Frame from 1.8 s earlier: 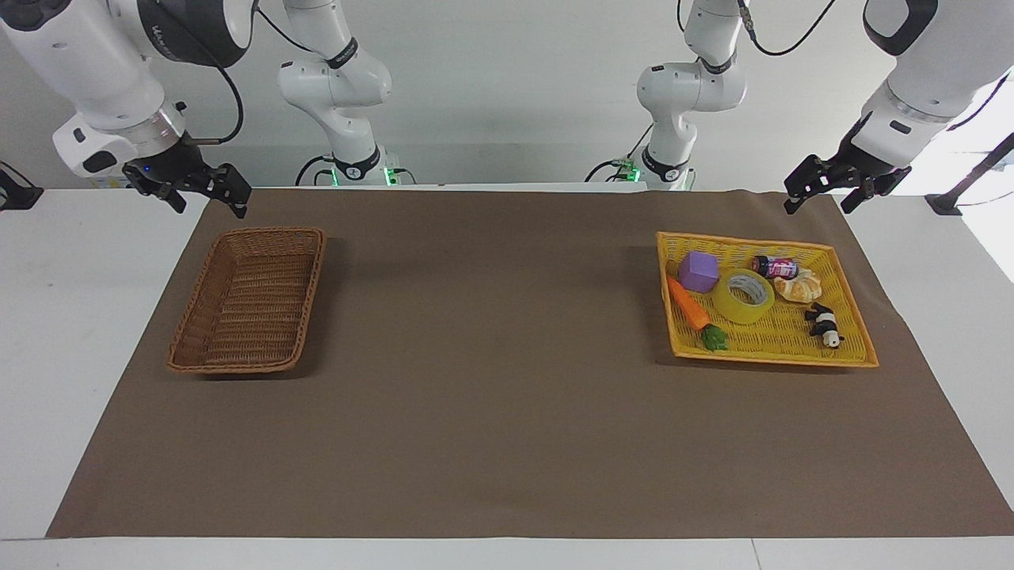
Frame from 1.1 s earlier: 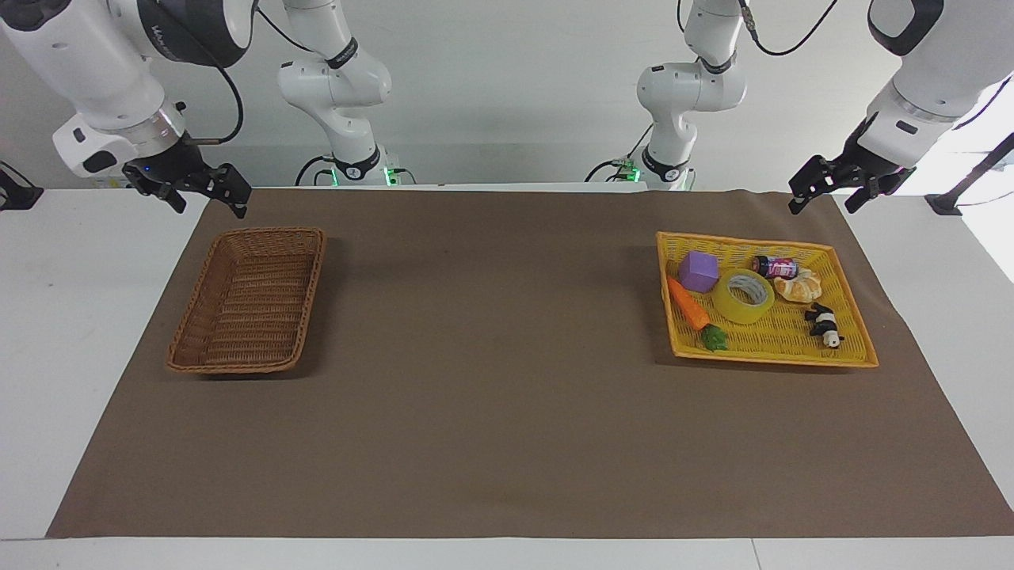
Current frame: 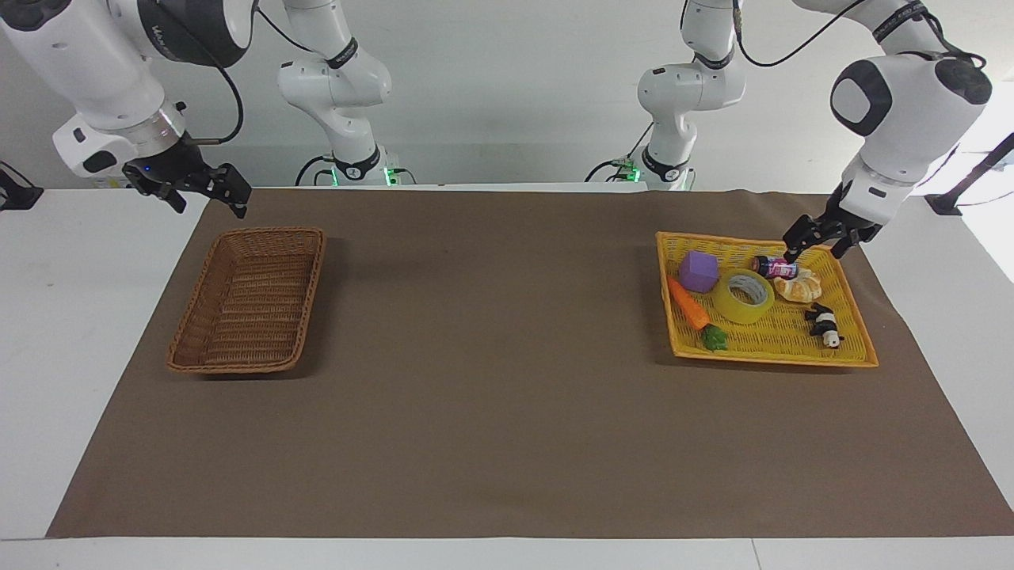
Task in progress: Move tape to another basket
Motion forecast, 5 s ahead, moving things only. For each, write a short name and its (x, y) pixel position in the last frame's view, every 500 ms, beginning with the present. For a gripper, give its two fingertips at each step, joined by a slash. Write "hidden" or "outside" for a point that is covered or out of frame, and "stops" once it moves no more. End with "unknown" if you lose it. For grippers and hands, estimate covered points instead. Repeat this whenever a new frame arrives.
yellow tape roll: (743, 296) (743, 296) (743, 296) (743, 296) (742, 296) (740, 295) (750, 290) (547, 275) stops
robot's left gripper: (790, 261)/(834, 256) (758, 280)/(800, 279) (754, 287)/(785, 288) (752, 297)/(776, 298) (749, 297)/(765, 298) (751, 300)/(759, 301) (764, 298)/(775, 299) (562, 288)/(572, 291) stops
robot's right gripper: (184, 208)/(240, 213) (184, 208)/(240, 213) (184, 208)/(240, 213) (184, 208)/(240, 213) (184, 208)/(240, 213) (184, 208)/(240, 213) (184, 208)/(240, 213) (184, 208)/(240, 213) (185, 208)/(241, 213) (297, 230)/(342, 208) (446, 269)/(479, 237)

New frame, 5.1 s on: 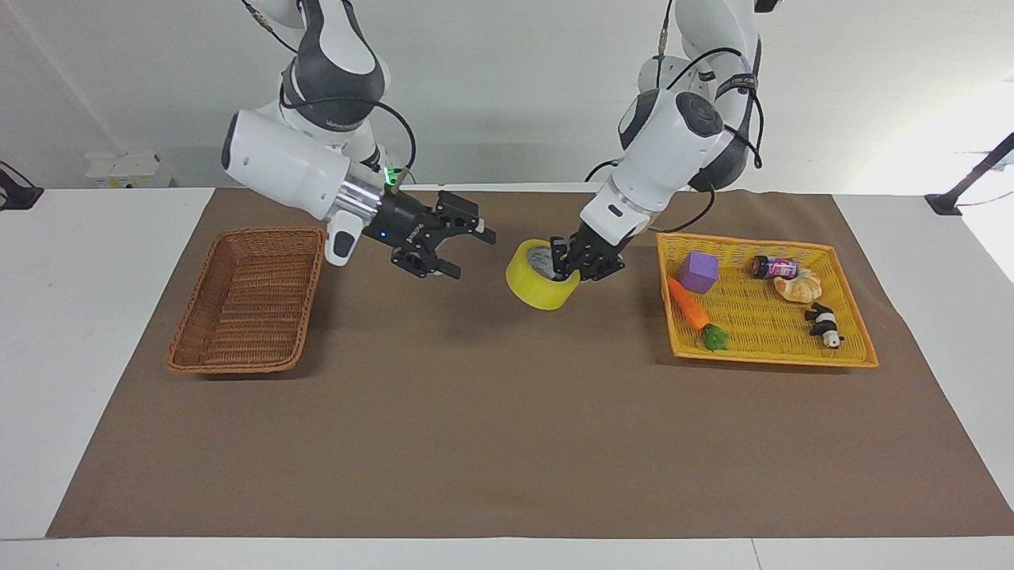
yellow tape roll: (542, 275) (542, 272) (542, 271) (542, 271) (542, 271) (542, 271) (541, 271) (412, 288) (299, 278) (263, 280) (262, 288)
robot's left gripper: (556, 287)/(566, 289) (556, 283)/(566, 285) (556, 283)/(566, 285) (556, 283)/(566, 285) (556, 282)/(567, 284) (555, 282)/(578, 286) (676, 263)/(725, 269) (833, 277)/(882, 273) (864, 269)/(910, 261) (821, 270)/(872, 266) (809, 248)/(865, 248)
robot's right gripper: (461, 272)/(493, 241) (487, 283)/(517, 257) (500, 279)/(529, 254) (508, 275)/(537, 250) (516, 273)/(533, 257) (516, 273)/(533, 257) (515, 274)/(532, 258) (413, 296)/(427, 282) (249, 276)/(258, 261) (242, 281)/(251, 267) (243, 292)/(253, 276)

